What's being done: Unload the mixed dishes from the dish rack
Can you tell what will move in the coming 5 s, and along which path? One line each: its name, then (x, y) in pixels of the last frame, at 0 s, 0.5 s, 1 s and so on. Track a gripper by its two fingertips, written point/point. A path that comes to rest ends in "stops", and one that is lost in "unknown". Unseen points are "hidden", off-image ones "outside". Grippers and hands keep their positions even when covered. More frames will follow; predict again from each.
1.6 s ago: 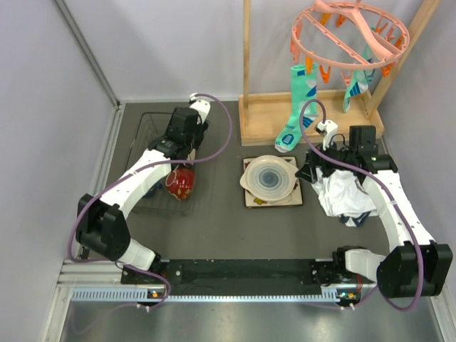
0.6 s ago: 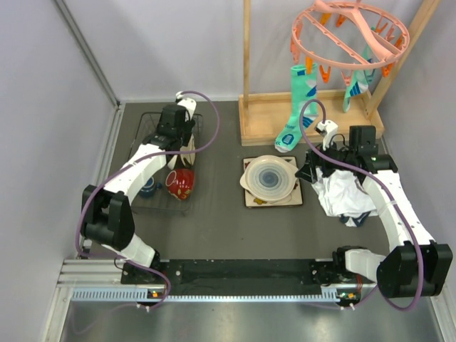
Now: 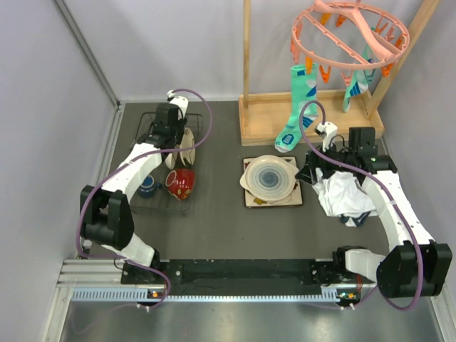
large cream plate: (173, 146) (173, 146) (173, 145) (172, 137) (171, 114) (188, 106) (222, 123) (245, 135) (259, 152) (266, 165) (270, 172)
robot's left gripper: (161, 130)/(175, 133) (167, 134)/(174, 136) (166, 134)/(171, 136) (162, 127)/(167, 128) (155, 107)/(160, 108) (176, 95)/(181, 96) (213, 114)/(216, 115) (233, 127)/(236, 127) (248, 145)/(250, 145) (255, 161)/(258, 161) (260, 165)/(263, 165)

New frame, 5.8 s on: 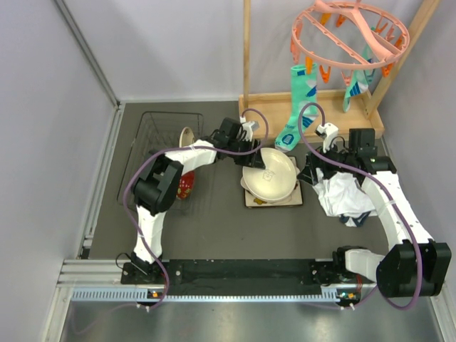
robot's left gripper: (255, 165)/(264, 167) (248, 159)/(259, 163) (247, 159)/(258, 163) (249, 161)/(261, 167) (242, 150)/(255, 157) (216, 120)/(232, 127) (172, 115)/(194, 120) (167, 125)/(191, 130) (172, 134)/(193, 138) (178, 139)/(191, 141) (181, 139)/(186, 140)

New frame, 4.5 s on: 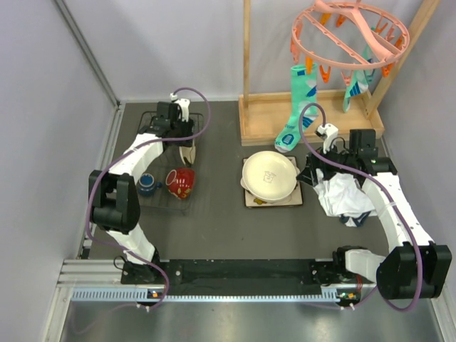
small cream plate with dark patch: (187, 146) (187, 146) (186, 144) (184, 136) (184, 125) (186, 114) (208, 117) (242, 136) (265, 161) (272, 171) (273, 173)
robot's left gripper: (178, 139)/(191, 141) (181, 139)/(187, 140) (180, 139)/(183, 139) (175, 128)/(178, 128) (171, 120)/(173, 120) (167, 104)/(169, 104) (194, 105)/(196, 105) (232, 127)/(233, 126) (256, 150)/(257, 150) (266, 161)/(267, 161) (266, 162)/(267, 163)

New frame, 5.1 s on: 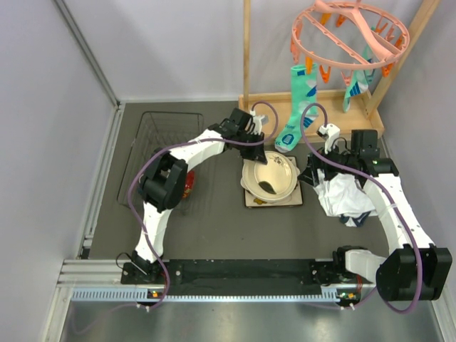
robot's left gripper: (266, 163)/(267, 163) (261, 162)/(267, 164) (252, 154)/(261, 157) (218, 118)/(240, 126) (175, 133)/(199, 140) (156, 150)/(180, 161) (153, 168)/(176, 180) (155, 178)/(176, 192) (159, 179)/(179, 194) (162, 182)/(181, 197) (166, 183)/(184, 199)

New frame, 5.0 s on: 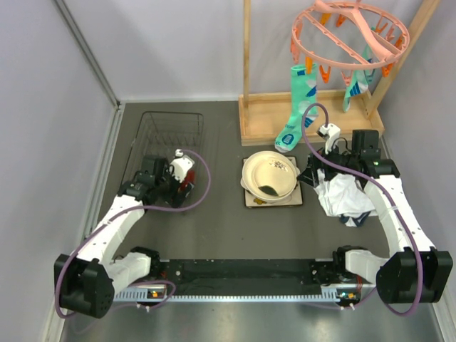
red bowl with white interior: (180, 183) (181, 182) (181, 180) (181, 178) (182, 176) (182, 175) (182, 175) (184, 174) (185, 174) stops
robot's left gripper: (165, 183)/(184, 199) (167, 181)/(185, 196) (168, 177)/(187, 192) (167, 178)/(186, 191) (161, 180)/(181, 193) (161, 178)/(181, 191) (165, 177)/(184, 191) (166, 176)/(185, 191) (168, 176)/(186, 192) (171, 175)/(189, 190) (175, 172)/(193, 187)

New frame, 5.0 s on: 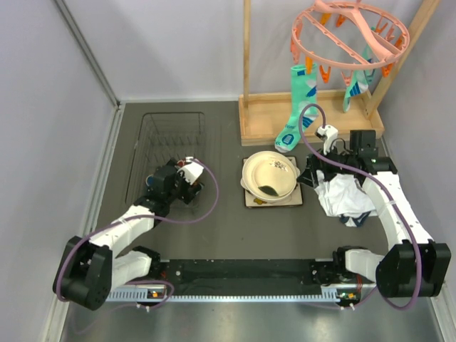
red bowl with white interior: (188, 172) (190, 171) (190, 168) (188, 167) (188, 165) (186, 164) (178, 163) (167, 164) stops
robot's left gripper: (175, 172)/(193, 187) (176, 170)/(195, 185) (174, 169)/(193, 183) (174, 168)/(193, 181) (173, 165)/(193, 178) (172, 164)/(192, 176) (166, 159)/(188, 168) (164, 156)/(186, 165) (165, 154)/(186, 163) (169, 147)/(189, 159) (157, 148)/(178, 157)

